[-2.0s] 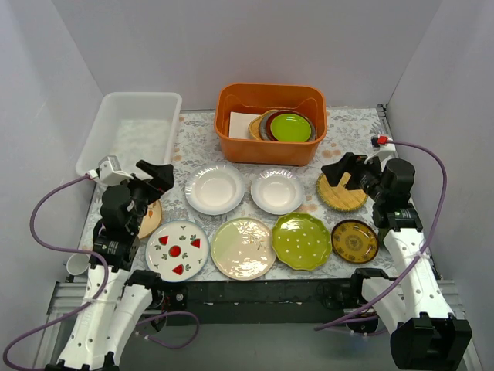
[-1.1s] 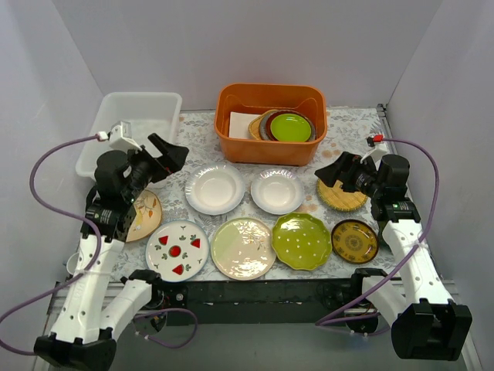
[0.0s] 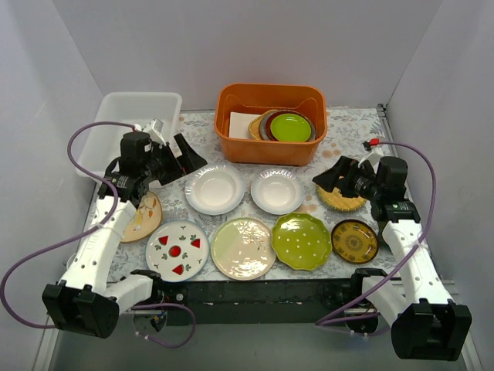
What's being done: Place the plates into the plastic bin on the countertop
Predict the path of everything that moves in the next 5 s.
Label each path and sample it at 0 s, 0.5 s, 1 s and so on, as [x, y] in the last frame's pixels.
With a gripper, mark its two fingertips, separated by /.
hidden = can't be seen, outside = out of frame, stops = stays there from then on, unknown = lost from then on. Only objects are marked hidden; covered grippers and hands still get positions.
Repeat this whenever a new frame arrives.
green polka-dot plate: [302, 241] [302, 241] [302, 241] [302, 241] [302, 241] [302, 241] [302, 241] [303, 241] [302, 242] [297, 242] [290, 241]
robot's left gripper: [184, 172]/[206, 161] [201, 206]/[221, 193] [232, 220]/[256, 212] [255, 234]/[281, 229] [266, 242]/[288, 239] [269, 242]/[289, 239] [271, 245]/[286, 242] [274, 245]/[281, 244] [273, 247]/[278, 246] [270, 244]/[274, 243] [263, 243]/[267, 242]
robot's right gripper: [314, 178]/[332, 181] [309, 202]/[325, 205] [308, 206]/[323, 209] [308, 207]/[322, 209] [307, 211]/[321, 214] [306, 212]/[321, 215] [306, 214]/[320, 217] [306, 215]/[320, 218] [305, 216]/[320, 219] stops

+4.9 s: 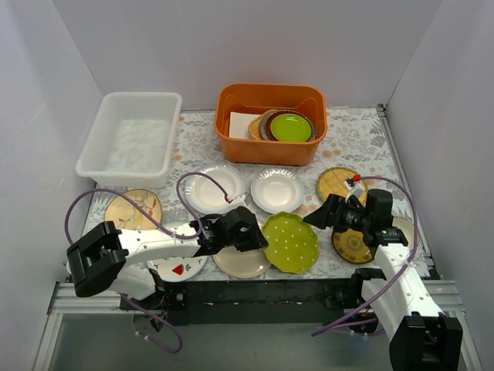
green polka-dot plate: [290, 243] [288, 230] [287, 230] [287, 228] [286, 233] [284, 236] [282, 241] [279, 239] [274, 226] [267, 198] [260, 169]
robot's left gripper: [263, 244]/[268, 243] [259, 233]/[263, 232] [257, 233]/[261, 232] [258, 229]/[268, 228] [266, 228]/[274, 228] [264, 229]/[272, 228] [265, 234]/[269, 234] [256, 237]/[261, 237] [253, 229]/[258, 229] [249, 201]/[254, 200] [244, 171]/[248, 169]
robot's right gripper: [304, 218]/[318, 220] [301, 222]/[311, 220] [303, 221]/[304, 220] [303, 218]/[304, 217] [302, 221]/[302, 220] [301, 223]/[302, 222] [301, 227]/[301, 226] [300, 218]/[308, 212] stops

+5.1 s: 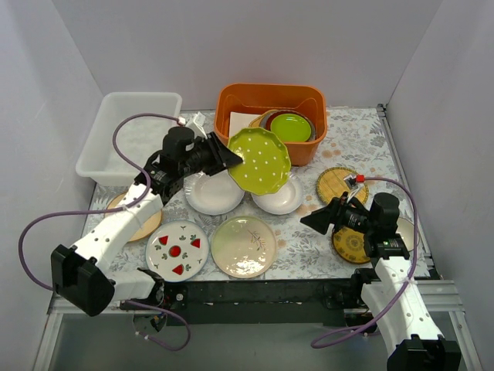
green polka-dot plate: [259, 161] [232, 129] [198, 111] [170, 108] [153, 112] [144, 123] [141, 135] [140, 139] [138, 135] [141, 139] [143, 143]
robot's left gripper: [238, 161]/[242, 159] [211, 134]/[214, 130] [182, 119]/[184, 115] [155, 118]/[156, 113] [140, 124]/[140, 118] [133, 140]/[133, 135] [131, 146]/[131, 141] [132, 152]/[133, 147] [130, 147]/[130, 141] [131, 149]/[132, 138] [133, 155]/[134, 136]
robot's right gripper: [301, 218]/[311, 212] [300, 221]/[310, 216] [300, 222]/[309, 217] [299, 225]/[308, 221] [299, 225]/[307, 221] [298, 227]/[306, 224] [298, 228]/[306, 225] stops

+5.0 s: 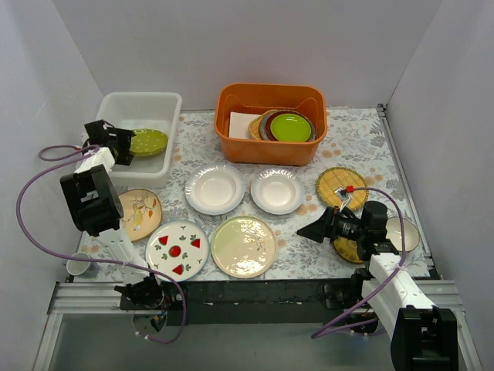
robot's left gripper: [133, 154]/[134, 136] [134, 162]/[135, 140] [130, 158]/[131, 135] [133, 152]/[133, 128] [137, 128]/[145, 105] [163, 136]/[177, 119] [184, 177]/[200, 164] [194, 204]/[212, 193] [209, 234]/[226, 225] [216, 243]/[231, 236] [222, 253]/[236, 249]
robot's right gripper: [297, 230]/[305, 227] [297, 230]/[305, 228] [298, 230]/[305, 226] [298, 230]/[305, 226] [298, 231]/[305, 226] [298, 230]/[305, 226] [298, 230]/[305, 226] [294, 236]/[301, 233] [279, 246]/[288, 244] [274, 250]/[284, 249] [270, 245]/[279, 244]

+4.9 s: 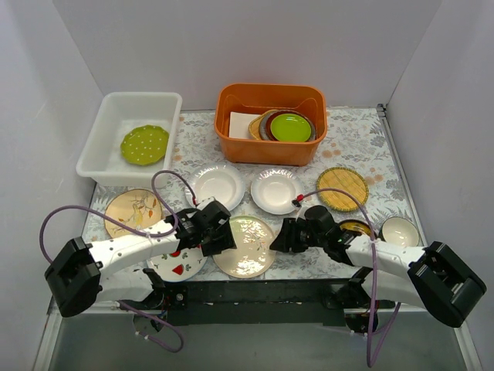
cream and pale green plate: [244, 247] [241, 247] [247, 248] [262, 250] [265, 249] [267, 248] stops
robot's left gripper: [221, 251]/[235, 246] [227, 252]/[241, 248] [225, 249]/[241, 243] [229, 250]/[232, 249] [230, 252]/[231, 252] [230, 256]/[232, 256] [233, 252]/[236, 251] [232, 253]/[237, 251] [231, 256]/[236, 254] [234, 255]/[236, 254] [237, 256]/[239, 255]
robot's right gripper: [270, 246]/[280, 246] [270, 239]/[272, 239] [279, 238]/[279, 238] [294, 241]/[294, 241] [299, 239]/[299, 239] [299, 237]/[299, 237] [299, 236]/[299, 236] [299, 236]/[299, 236] [299, 236]/[299, 236] [299, 236]/[299, 236] [293, 234]/[303, 233]

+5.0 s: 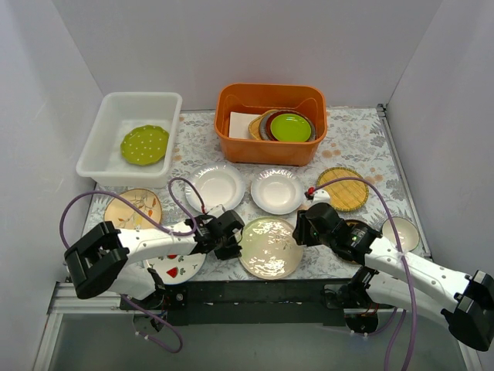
cream and pale green plate: [270, 248] [276, 247] [274, 245] [274, 246] [274, 246] [274, 246] [274, 248] [274, 253] [270, 264] [264, 268] [261, 270]
robot's left gripper: [237, 256]/[239, 255] [242, 257]/[244, 256] [241, 258]/[243, 257] [241, 259]/[243, 258] [241, 259]/[243, 258] [242, 260]/[244, 259] [246, 268]/[248, 267] [248, 278]/[250, 276] [241, 287]/[251, 281] [235, 287]/[243, 283] [230, 284]/[238, 281]
robot's right gripper: [293, 234]/[303, 233] [296, 246]/[312, 244] [294, 235]/[302, 234] [301, 234]/[301, 234] [302, 240]/[303, 240] [294, 239]/[302, 238] [293, 235]/[301, 234] [295, 241]/[301, 239] [292, 248]/[295, 247] [289, 253]/[291, 253] [288, 258]/[289, 258]

